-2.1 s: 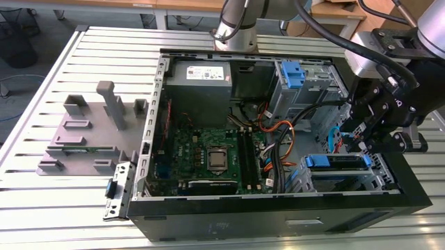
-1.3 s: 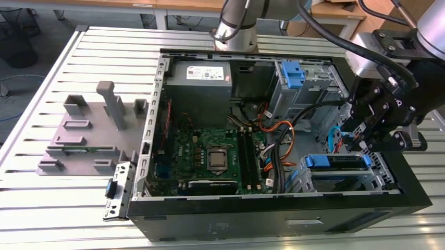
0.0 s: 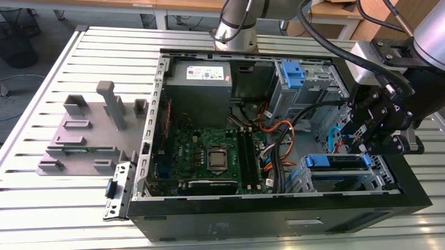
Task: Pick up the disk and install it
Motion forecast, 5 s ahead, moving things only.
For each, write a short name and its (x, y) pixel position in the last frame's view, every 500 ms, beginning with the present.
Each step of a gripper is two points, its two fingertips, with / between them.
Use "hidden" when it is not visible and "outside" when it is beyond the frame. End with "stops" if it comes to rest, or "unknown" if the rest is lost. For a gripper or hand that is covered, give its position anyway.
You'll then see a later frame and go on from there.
gripper: (350, 132)/(358, 150) (350, 134)/(358, 152) (350, 134)/(358, 152) (350, 134)/(358, 152) (351, 138)/(356, 148) (353, 142)/(354, 145) (353, 142)/(354, 145) (352, 143)/(354, 146) stops

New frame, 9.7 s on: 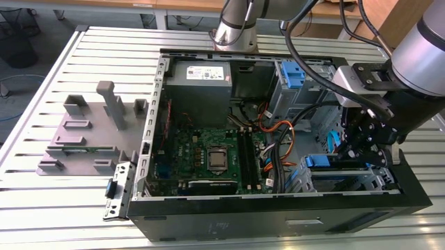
gripper: (348, 153)/(349, 156) (347, 154)/(348, 157) (347, 154)/(348, 158) (346, 154)/(348, 158) (346, 154)/(348, 158) (347, 151)/(350, 158) (351, 145)/(355, 153) stops

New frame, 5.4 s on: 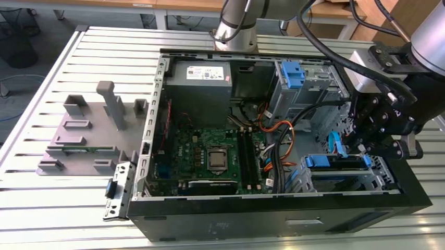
gripper: (354, 144)/(358, 151) (354, 144)/(358, 151) (354, 143)/(358, 151) (357, 140)/(360, 148) (357, 140)/(361, 148) (358, 139)/(362, 146) (360, 137)/(364, 145) (364, 137)/(368, 144) (367, 136)/(371, 143) (369, 135)/(373, 143) (373, 135)/(377, 143)

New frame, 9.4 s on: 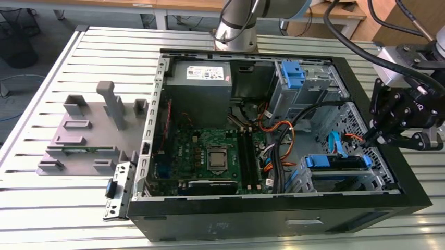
power cable with black connector: (356, 141) (355, 142) (353, 143) (352, 143) (351, 144) stops
gripper: (376, 138)/(377, 141) (371, 138)/(372, 141) (368, 140)/(370, 143) (368, 143)/(370, 146) (368, 146)/(370, 150) (367, 148)/(369, 152) (367, 150)/(369, 154) stops

